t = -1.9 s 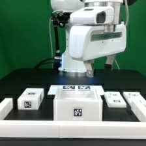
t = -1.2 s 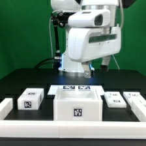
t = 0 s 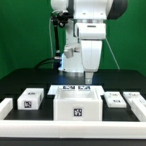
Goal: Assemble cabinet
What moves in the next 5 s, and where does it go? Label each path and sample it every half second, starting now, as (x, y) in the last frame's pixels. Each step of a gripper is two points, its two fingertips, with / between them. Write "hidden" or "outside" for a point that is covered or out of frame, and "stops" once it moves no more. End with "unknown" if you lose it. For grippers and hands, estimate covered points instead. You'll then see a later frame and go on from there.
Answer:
white cabinet body: (78, 104) (78, 104) (78, 104) (79, 104) (79, 104) (82, 107) (93, 110) (115, 111) (119, 111) stops
gripper: (88, 83)/(86, 77) (86, 91)/(85, 84) (85, 100)/(84, 92) (84, 97)/(84, 95) (84, 96)/(84, 96) (83, 100)/(83, 99) (99, 102)/(99, 101) (119, 103)/(119, 102) (122, 104)/(122, 103) (123, 107)/(119, 101) (123, 109)/(118, 99)

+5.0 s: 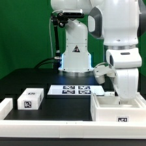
white cabinet door: (136, 100) (136, 100) (136, 100) (136, 100) (136, 100) (136, 100) (136, 100) (132, 95) (127, 90) (123, 87) (119, 87)
gripper: (123, 109)/(118, 99) (122, 103)/(118, 94) (130, 79)/(125, 74) (139, 86)/(134, 80) (138, 93)/(133, 86) (139, 101)/(135, 94) (137, 99)/(135, 96) (136, 98)/(136, 97) (132, 92)/(132, 92) (120, 82)/(120, 82) (119, 83)/(118, 83)

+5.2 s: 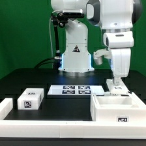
white cabinet door: (117, 87) (118, 88) (118, 89) (119, 91) (123, 98) (125, 99) (127, 102) stops
gripper: (117, 84)/(117, 83) (118, 85)/(118, 84) (120, 87)/(120, 86) (119, 89)/(119, 88) (122, 95)/(122, 94) (126, 97)/(125, 97) (127, 100)/(126, 99) (128, 103)/(124, 96) (127, 93)/(122, 85) (123, 87)/(119, 81) (117, 84)/(114, 79)

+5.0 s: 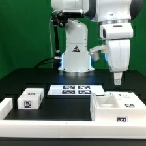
white cabinet door: (115, 100) (115, 100) (115, 100) (115, 100) (115, 99) (115, 98) (108, 94) (99, 88) (94, 87) (93, 88) (96, 87)
gripper: (117, 84)/(114, 79) (118, 88)/(114, 83) (117, 98)/(114, 91) (116, 98)/(115, 94) (116, 97)/(115, 96) (116, 97)/(115, 96) (103, 85)/(103, 85) (100, 86)/(100, 85) (94, 85)/(94, 84) (93, 86)/(93, 85) (97, 83)/(97, 82)

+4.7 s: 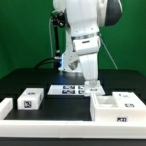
white cabinet door: (93, 88) (97, 86) (99, 87) (100, 87) (102, 88) (103, 90) (104, 91) (105, 95) (104, 95) (108, 101) (108, 101)
gripper: (93, 86)/(93, 85) (97, 83)/(97, 83) (100, 83)/(100, 83) (100, 84)/(99, 84) (101, 86)/(101, 85) (103, 88)/(103, 87) (103, 88)/(102, 87) (105, 92)/(104, 92) (103, 93)/(103, 92) (108, 100)/(107, 99) (108, 101)/(107, 98)

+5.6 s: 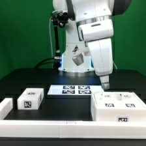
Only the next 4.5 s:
gripper: (105, 89)/(103, 83) (105, 89)/(103, 83) (106, 82)/(108, 78) (107, 84)/(118, 80) (106, 83)/(124, 78) (101, 86)/(123, 82) (102, 86)/(124, 83) (103, 91)/(124, 88) (101, 96)/(122, 93) (99, 96)/(121, 94)

